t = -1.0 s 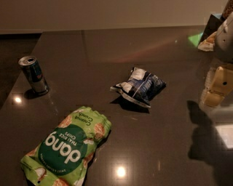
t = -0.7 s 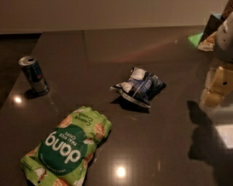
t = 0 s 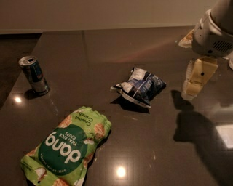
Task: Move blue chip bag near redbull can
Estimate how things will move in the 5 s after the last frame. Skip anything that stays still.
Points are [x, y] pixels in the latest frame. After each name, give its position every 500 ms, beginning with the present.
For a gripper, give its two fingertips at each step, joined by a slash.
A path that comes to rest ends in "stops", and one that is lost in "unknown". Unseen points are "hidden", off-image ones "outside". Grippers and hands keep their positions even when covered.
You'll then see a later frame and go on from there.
blue chip bag: [139, 87] [139, 87] [139, 87] [139, 87] [139, 87] [138, 87] [135, 85] [123, 80] [111, 75] [94, 71] [81, 72]
robot gripper: [187, 98]/[179, 45] [171, 94]/[162, 46] [162, 97]/[148, 51] [155, 100]/[138, 56] [150, 103]/[131, 61] [142, 102]/[128, 70] [136, 94]/[128, 76] [122, 85]/[117, 72] [108, 76]/[107, 69] [89, 73]/[87, 66] [76, 74]/[74, 67]

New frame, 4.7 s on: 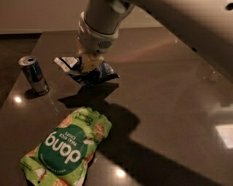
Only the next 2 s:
blue chip bag: [88, 70] [78, 74] [70, 77] [67, 83] [73, 94]
robot gripper: [83, 72]/[81, 65] [73, 75]/[71, 68] [64, 78]/[63, 71] [63, 84]/[55, 66] [73, 96]/[46, 48]

